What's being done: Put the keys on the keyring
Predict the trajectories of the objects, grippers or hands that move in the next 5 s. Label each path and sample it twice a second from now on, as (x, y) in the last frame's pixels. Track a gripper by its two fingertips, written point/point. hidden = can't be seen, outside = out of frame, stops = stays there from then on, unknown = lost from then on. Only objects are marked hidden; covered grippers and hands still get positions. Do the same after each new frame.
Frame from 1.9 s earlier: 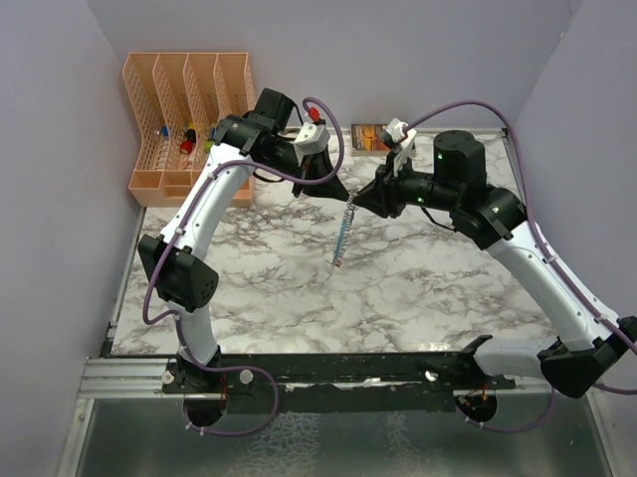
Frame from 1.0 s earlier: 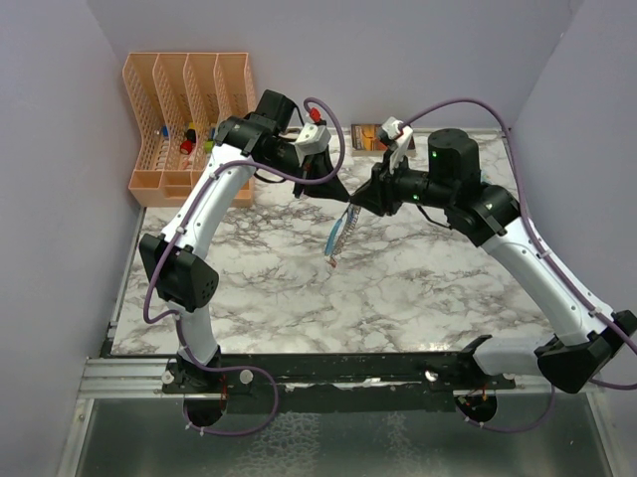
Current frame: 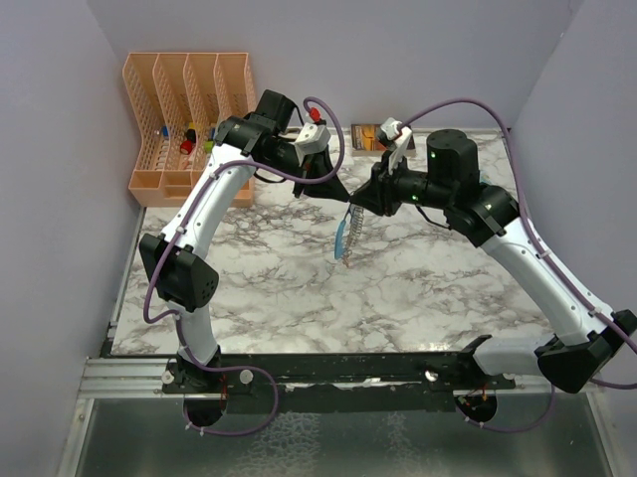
metal keyring with blue handle: (348, 233) (343, 233) (347, 229) (353, 227) (357, 202) (364, 193) (358, 180) (355, 189) (356, 189) (362, 197) (363, 197)
key with red tag: (345, 262) (332, 264) (338, 254) (338, 256) hidden (366, 231) hidden (347, 196) hidden (363, 228) (357, 219)
robot's left gripper: (350, 197)/(349, 198) (350, 197)/(349, 198) (337, 169)/(336, 181) (339, 165)/(340, 178) (347, 160)/(351, 174) (342, 176)/(343, 191) (354, 163)/(354, 180) (353, 159)/(354, 173) (360, 171)/(359, 180) (362, 173)/(362, 182) (362, 168)/(362, 173)
robot's right gripper: (351, 197)/(354, 193) (352, 196)/(353, 195) (356, 205)/(357, 205) (364, 209)/(365, 209) (362, 190)/(363, 192) (370, 165)/(370, 167) (368, 163)/(368, 164) (367, 172)/(367, 174) stops

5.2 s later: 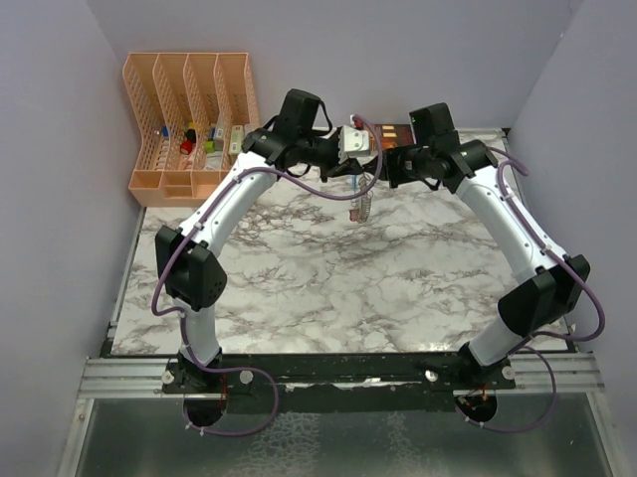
metal keyring with blue handle: (362, 196) (359, 203) (356, 209) (356, 215) (363, 223) (366, 229) (357, 225) (352, 221) (357, 221) (362, 219) (366, 214)
key with red tag: (353, 215) hidden hidden hidden hidden (362, 251) (335, 237) hidden hidden (352, 235) (344, 225)
robot's left gripper: (361, 171)/(361, 171) (360, 173)/(360, 173) (351, 176)/(351, 177) (363, 191)/(362, 192) (365, 203)/(365, 204) (365, 204)/(365, 204) (365, 204)/(365, 204) (369, 198)/(367, 202) stops
robot's right gripper: (364, 168)/(364, 170) (371, 161)/(372, 178) (399, 144)/(413, 149) (379, 185)/(383, 177) (368, 198)/(370, 193) (368, 206)/(369, 201) (368, 205)/(369, 202) (370, 204)/(370, 202) (374, 199)/(375, 197) (380, 197)/(380, 196) (380, 190)/(381, 189)

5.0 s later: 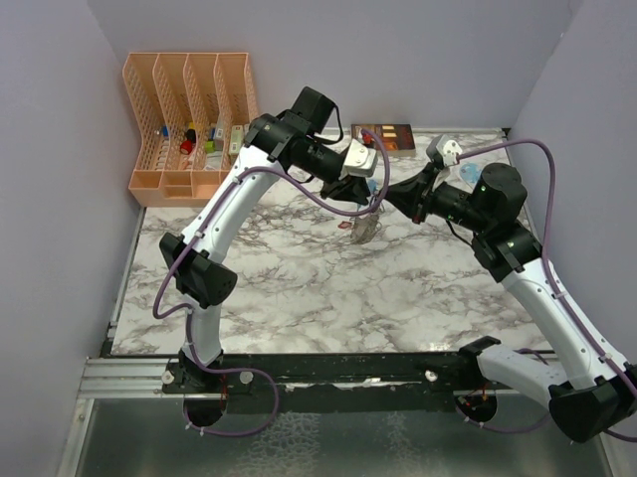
metal keyring with blue handle: (366, 214) (375, 224) (376, 225) (376, 226) (373, 224) (374, 225) (374, 222) (373, 222) (373, 223) (371, 223) (377, 224)
key with red tag: (344, 225) (379, 243) (376, 247) (368, 245) (361, 239) (366, 241) (362, 237) (365, 237) (370, 240) (364, 241) (370, 239)

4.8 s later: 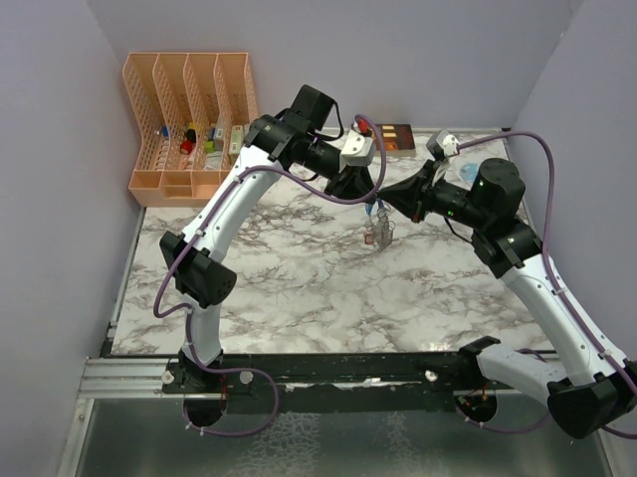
metal keyring with blue handle: (380, 225) (373, 223) (375, 221) (378, 225) (377, 225) (379, 223) (378, 218) (381, 208) (384, 195) (387, 190) (388, 189)
key with red tag: (369, 238) (370, 240) (375, 241) (383, 244) (376, 243) (380, 241) (379, 237) (382, 230) (387, 220) (394, 213) (393, 213)
robot's left gripper: (378, 196)/(376, 201) (378, 197)/(377, 197) (380, 191)/(380, 191) (379, 193)/(379, 194) (379, 200)/(379, 200) (383, 197)/(383, 197) (385, 195)/(385, 195) (392, 173)/(392, 173) (397, 161)/(397, 162) stops
robot's right gripper: (379, 192)/(380, 191) (381, 188)/(382, 187) (385, 187)/(387, 186) (386, 191)/(387, 190) (386, 191)/(387, 190) (389, 185)/(390, 185) (391, 183)/(392, 182) (398, 161)/(399, 160) (399, 143)/(401, 143) (399, 142)/(401, 141) (398, 137)/(400, 137)

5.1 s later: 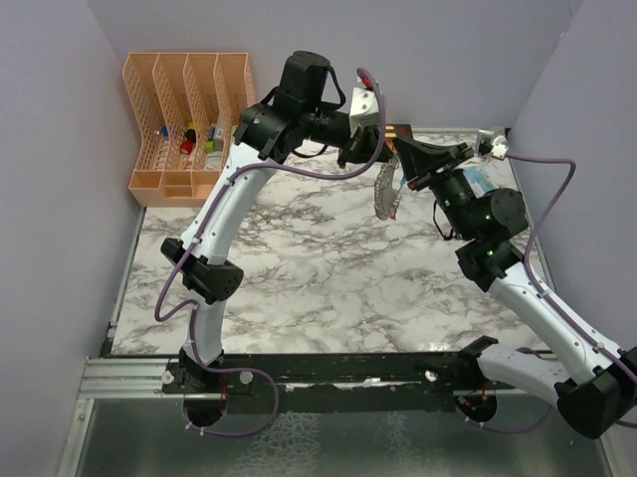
metal keyring with blue handle: (388, 189) (382, 191) (382, 200) (380, 214) (381, 208) (381, 202) (379, 197) (384, 199) (392, 196) (377, 183) (366, 180)
key with red tag: (393, 214) (386, 214) (385, 220) (385, 229) (385, 228) (385, 226) (377, 220) (392, 227) (403, 228) (375, 213) (371, 213)
robot's left gripper: (395, 159)/(394, 160) (388, 163)/(388, 164) (388, 165)/(388, 165) (392, 160)/(392, 161) (377, 143)/(377, 145) (376, 156)/(371, 171) (393, 164)/(379, 191) (397, 173)/(390, 191) (395, 176)/(394, 183) (384, 169)/(384, 176) (374, 170)/(374, 178)
robot's right gripper: (398, 136)/(399, 135) (392, 141)/(393, 141) (393, 146)/(394, 145) (388, 182)/(389, 181) (390, 171)/(391, 170) (392, 156)/(394, 155) (387, 153)/(389, 152) (388, 151)/(390, 150) (393, 154)/(395, 153) (409, 159)/(416, 154) (393, 162)/(398, 160)

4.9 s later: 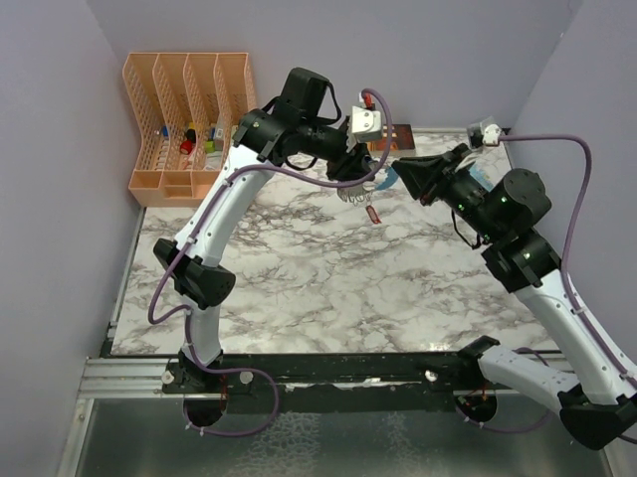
metal keyring with blue handle: (366, 180) (363, 182) (361, 185) (361, 185) (361, 187) (358, 192) (356, 197) (360, 201) stops
key with red tag: (372, 214) (359, 209) (356, 212) (358, 214) (360, 215) (360, 218) (358, 221) (351, 222) (355, 222) (356, 222) (361, 227)
robot's left gripper: (375, 169)/(375, 177) (371, 175)/(370, 183) (369, 180)/(367, 189) (369, 179)/(367, 187) (368, 184)/(365, 192) (365, 190)/(362, 199) stops
robot's right gripper: (395, 160)/(400, 158) (383, 169)/(388, 167) (376, 173)/(378, 172) (384, 173)/(385, 172) (376, 185)/(384, 179) (375, 193)/(381, 187) (374, 196)/(379, 189) (374, 188)/(379, 181) (371, 196)/(373, 190) (373, 194)/(374, 193) (381, 192)/(382, 191)

